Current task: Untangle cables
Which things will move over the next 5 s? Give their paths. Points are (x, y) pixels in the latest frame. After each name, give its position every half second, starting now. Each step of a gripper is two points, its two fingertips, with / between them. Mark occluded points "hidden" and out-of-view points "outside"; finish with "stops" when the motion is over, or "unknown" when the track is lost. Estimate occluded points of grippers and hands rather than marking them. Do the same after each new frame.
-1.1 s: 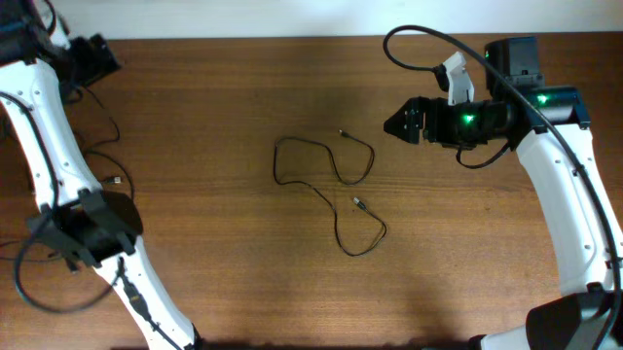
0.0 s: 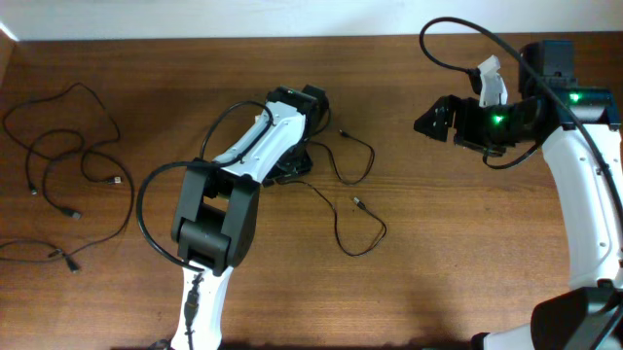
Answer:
short thin black cable: (331, 190) (330, 189) (250, 137) (120, 54) (149, 93) (134, 102) (130, 108) stops
robot's left gripper: (266, 184)/(287, 177) (272, 193)/(283, 189) (239, 105)/(239, 105) outside (89, 72)/(89, 72) (51, 79)/(91, 53) (37, 78)/(96, 44) (55, 109)/(114, 75) stops
robot's right gripper: (417, 126)/(453, 138) (417, 126)/(453, 138) (417, 126)/(453, 138) (416, 127)/(453, 139) (416, 127)/(453, 140) (417, 128)/(454, 140) (434, 131)/(478, 141) (470, 179)/(528, 182) (473, 163)/(534, 161) (429, 204)/(480, 189) (421, 222)/(468, 208)

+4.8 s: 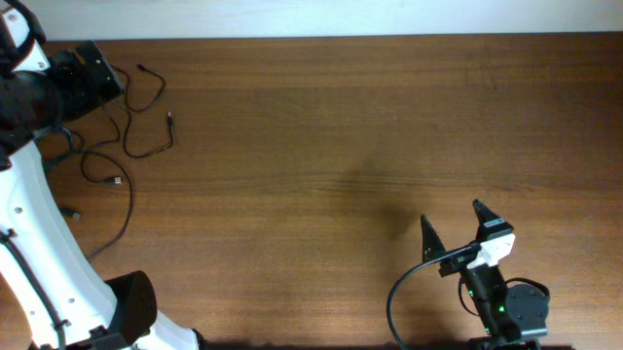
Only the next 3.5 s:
robot's left gripper: (56, 109)/(115, 75) (56, 109)/(115, 75) (56, 109)/(115, 75) (101, 165)/(165, 141) (131, 201)/(185, 187) (151, 215)/(199, 202) (154, 221)/(201, 207) (154, 221)/(201, 207)

